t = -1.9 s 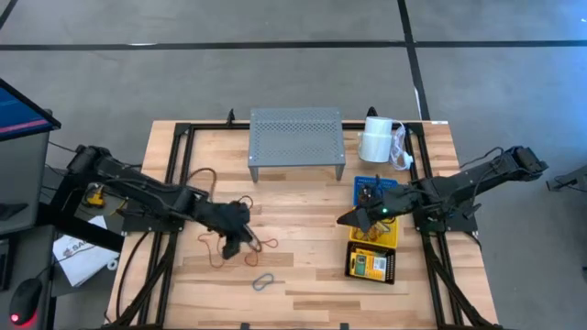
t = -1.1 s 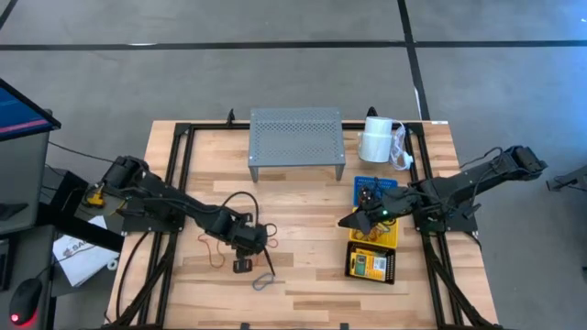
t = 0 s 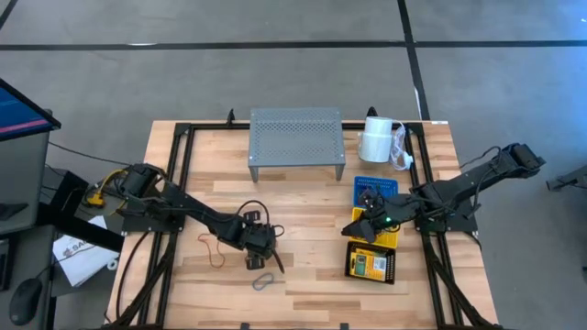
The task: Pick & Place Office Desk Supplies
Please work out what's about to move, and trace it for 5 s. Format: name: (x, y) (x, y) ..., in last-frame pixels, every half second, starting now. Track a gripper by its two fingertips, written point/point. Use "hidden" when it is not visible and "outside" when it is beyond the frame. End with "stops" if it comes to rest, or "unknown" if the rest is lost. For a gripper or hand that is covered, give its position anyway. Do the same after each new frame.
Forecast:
orange rubber band: hidden hidden hidden (283, 241) (299, 215) (298, 207) (297, 204) (299, 204) (303, 204) (317, 201) (350, 194)
robot's left gripper: (263, 238)/(263, 248) (261, 248)/(261, 250) (261, 250)/(261, 250) (275, 246)/(275, 246) (294, 218)/(294, 218) (295, 204)/(295, 204) (295, 200)/(295, 200) (295, 203)/(295, 203) (294, 198)/(292, 201) (292, 194)/(285, 203) (248, 213)/(238, 221)
robot's right gripper: (342, 233)/(343, 231) (341, 233)/(343, 231) (340, 233)/(342, 231) (338, 231)/(339, 228) (329, 219)/(327, 215) (311, 206)/(307, 199) (292, 212)/(287, 204) (284, 209)/(284, 208) (289, 206)/(289, 206) (303, 203)/(303, 203) (344, 202)/(344, 202)

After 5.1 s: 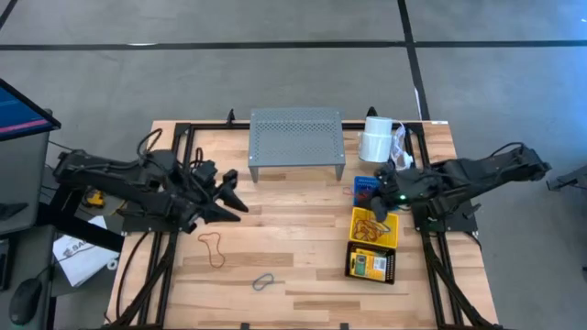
orange rubber band: (359, 192) (381, 213) (376, 226) (372, 228) stops
robot's left gripper: (247, 212)/(240, 220) (238, 211)/(239, 215) (242, 223)/(243, 227) (242, 223)/(243, 227) (242, 224)/(243, 227) (242, 226)/(242, 230) (242, 244)/(238, 247) (258, 267)/(254, 269) (259, 272)/(258, 276) (261, 275)/(262, 280) (264, 269)/(265, 281)
robot's right gripper: (354, 204)/(354, 204) (380, 217)/(380, 217) (380, 227)/(380, 227) (374, 229)/(374, 229) (373, 229)/(373, 229) (370, 231)/(379, 225) (361, 234)/(368, 228) (356, 231)/(361, 226) (357, 234)/(361, 230) (361, 242)/(364, 236) (363, 245)/(366, 239)

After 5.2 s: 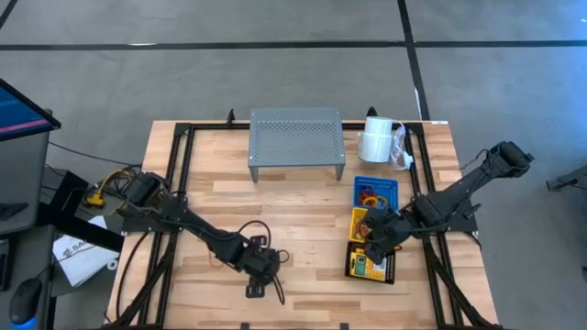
blue rubber band: hidden hidden hidden hidden hidden hidden (295, 253) (302, 213) stops
robot's left gripper: (268, 266)/(268, 279) (272, 266)/(269, 278) (269, 266)/(266, 277) (272, 276)/(271, 279) (271, 280)/(271, 280) (283, 283)/(283, 283) (298, 242)/(298, 242) (304, 204)/(304, 204) (307, 200)/(307, 200) stops
robot's right gripper: (363, 245)/(366, 239) (363, 246)/(366, 240) (363, 246)/(366, 240) (364, 246)/(367, 240) (364, 246)/(366, 240) (360, 244)/(363, 238) (336, 234)/(338, 228) (325, 228)/(327, 219) (318, 216)/(320, 207) (308, 216)/(309, 208) (299, 214)/(300, 204)

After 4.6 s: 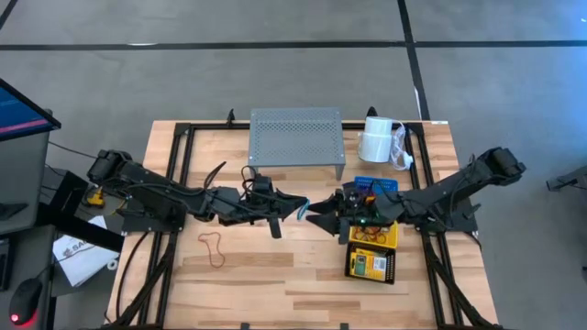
blue rubber band: (303, 210) (304, 211) (306, 212) (317, 212) (344, 208) (372, 204) hidden hidden hidden hidden hidden
robot's left gripper: (307, 199)/(307, 199) (307, 200)/(307, 200) (308, 202)/(308, 202) (307, 200)/(307, 204) (286, 194)/(287, 203) (249, 224)/(249, 232) (233, 226)/(235, 232) (231, 225)/(233, 231) (230, 225)/(232, 230) (226, 227)/(229, 232) (209, 231)/(213, 236)
robot's right gripper: (307, 218)/(307, 209) (297, 214)/(298, 205) (297, 213)/(297, 213) (301, 216)/(301, 216) (332, 206)/(332, 206) (378, 200)/(378, 200) (376, 217)/(376, 217) (373, 229)/(373, 229) (373, 229)/(374, 227) (369, 229)/(379, 221) (368, 228)/(377, 221)

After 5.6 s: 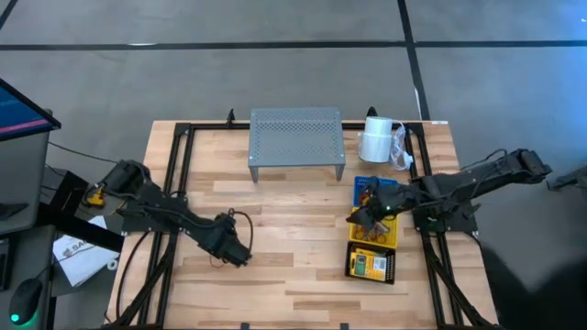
orange rubber band: (213, 248) (213, 248) (213, 248) (213, 248) (213, 248) (213, 248) (213, 248) (214, 251) (243, 239) (260, 224) (265, 218)
robot's left gripper: (212, 241)/(217, 245) (217, 239)/(226, 243) (213, 238)/(222, 241) (214, 240)/(221, 242) (214, 240)/(218, 241) (214, 241)/(215, 241) (216, 242)/(216, 242) (222, 244)/(222, 244) (242, 236)/(242, 236) (262, 222)/(262, 222) (263, 209)/(263, 209)
robot's right gripper: (347, 220)/(351, 216) (346, 214)/(348, 211) (349, 221)/(349, 218) (349, 221)/(349, 218) (349, 221)/(349, 218) (349, 221)/(349, 218) (349, 221)/(349, 218) (349, 221)/(349, 218) (347, 215)/(346, 211) (343, 205)/(339, 198) (319, 209)/(314, 198)

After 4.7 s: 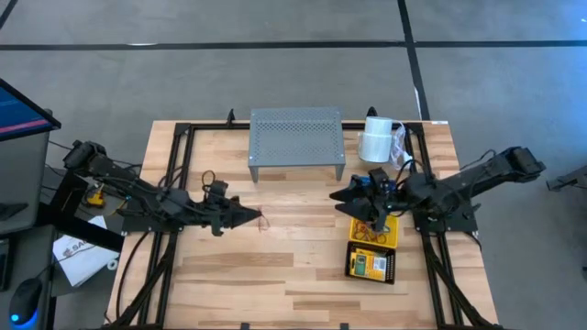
orange rubber band: (262, 218) (266, 217) (274, 216) (275, 213) (279, 207) (280, 208) (284, 210) (290, 207) (320, 192) (346, 209) (371, 225)
robot's left gripper: (261, 214)/(261, 214) (263, 207)/(263, 207) (273, 207)/(273, 207) (274, 205)/(274, 205) (278, 202)/(278, 202) (285, 202)/(285, 202) (284, 204)/(284, 205) (282, 212)/(280, 215) (258, 226)/(257, 229) (254, 232)/(254, 232) (255, 235)/(255, 235)
robot's right gripper: (336, 206)/(330, 197) (306, 209)/(303, 197) (288, 210)/(287, 196) (286, 212)/(285, 198) (283, 214)/(282, 200) (283, 212)/(283, 199) (282, 205)/(282, 204) (284, 207)/(284, 207) (338, 191)/(338, 191) (384, 212)/(384, 212) (373, 228)/(373, 228)

